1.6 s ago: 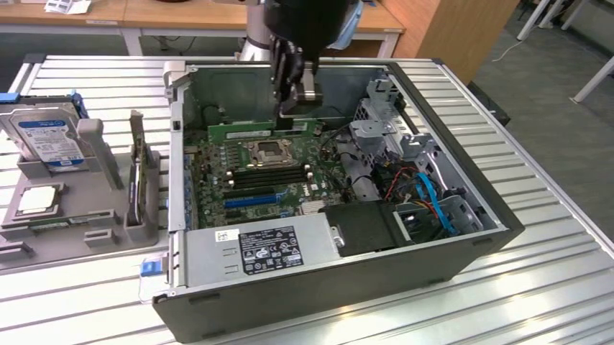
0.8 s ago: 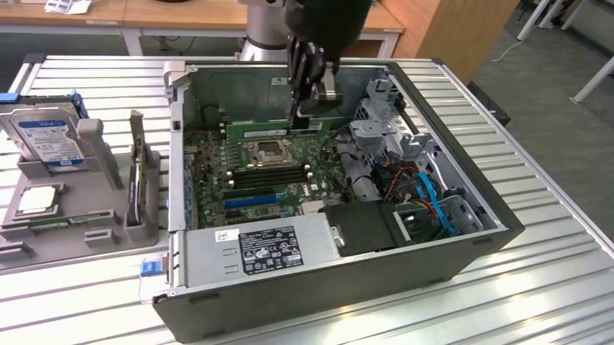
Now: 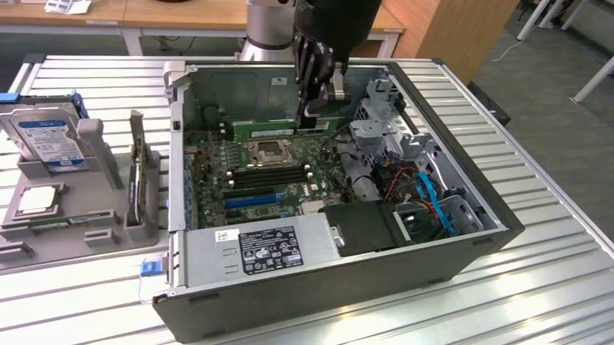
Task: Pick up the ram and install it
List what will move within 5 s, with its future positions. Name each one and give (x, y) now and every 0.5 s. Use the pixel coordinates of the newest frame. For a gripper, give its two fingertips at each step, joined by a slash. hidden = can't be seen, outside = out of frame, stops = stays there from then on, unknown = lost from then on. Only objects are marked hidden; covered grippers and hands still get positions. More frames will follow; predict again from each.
green RAM stick: (286, 128) (285, 126) (283, 124) (282, 121) (281, 119) (280, 114) (278, 110) (277, 105) (275, 101) stops
gripper: (304, 124)/(304, 125) (304, 124)/(304, 125) (303, 121)/(303, 122) (301, 118)/(301, 118) (299, 113)/(299, 114) (297, 108)/(297, 109) (294, 103)/(295, 104) (292, 98)/(293, 99) stops

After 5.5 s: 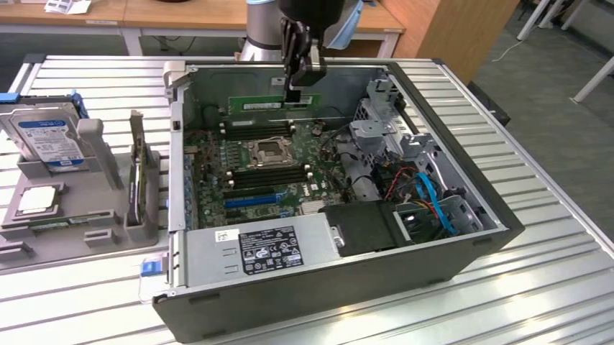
green RAM stick: (274, 103) (274, 106) (273, 109) (273, 112) (273, 115) (272, 118) (272, 121) (272, 124) stops
gripper: (290, 99)/(290, 100) (289, 102)/(290, 103) (289, 105)/(289, 105) (289, 108)/(289, 109) (288, 111)/(288, 112) (288, 114)/(288, 115) (287, 117)/(288, 118) (287, 120)/(287, 120) stops

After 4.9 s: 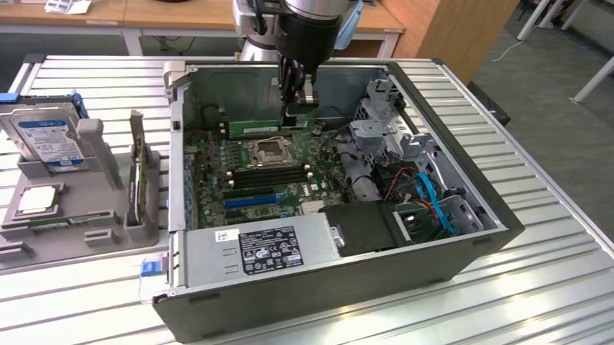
green RAM stick: (272, 127) (272, 129) (272, 130) (272, 130) (273, 131) (274, 131) (274, 131) (274, 133) (274, 136) (273, 139) (273, 141)
gripper: (286, 124)/(287, 125) (286, 126)/(286, 126) (286, 127)/(286, 127) (286, 127)/(286, 127) (289, 127)/(289, 127) (289, 127)/(289, 127) (289, 127)/(289, 128) (289, 129)/(289, 130) (288, 132)/(288, 133) (288, 135)/(288, 136) (287, 138)/(288, 139)

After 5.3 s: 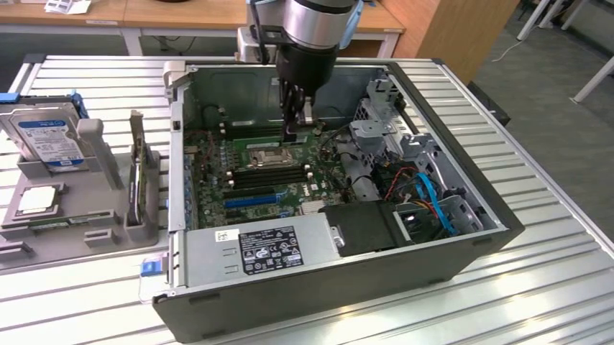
green RAM stick: (272, 143) (272, 145) (272, 147) (272, 149) (272, 151) (271, 153) (271, 155) (271, 157) (271, 159) stops
gripper: (287, 139)/(287, 140) (287, 142)/(287, 142) (287, 144)/(287, 144) (286, 145)/(287, 146) (286, 147)/(286, 148) (286, 149)/(286, 150) (286, 151)/(286, 152) (285, 153)/(285, 154) (285, 155)/(285, 156) stops

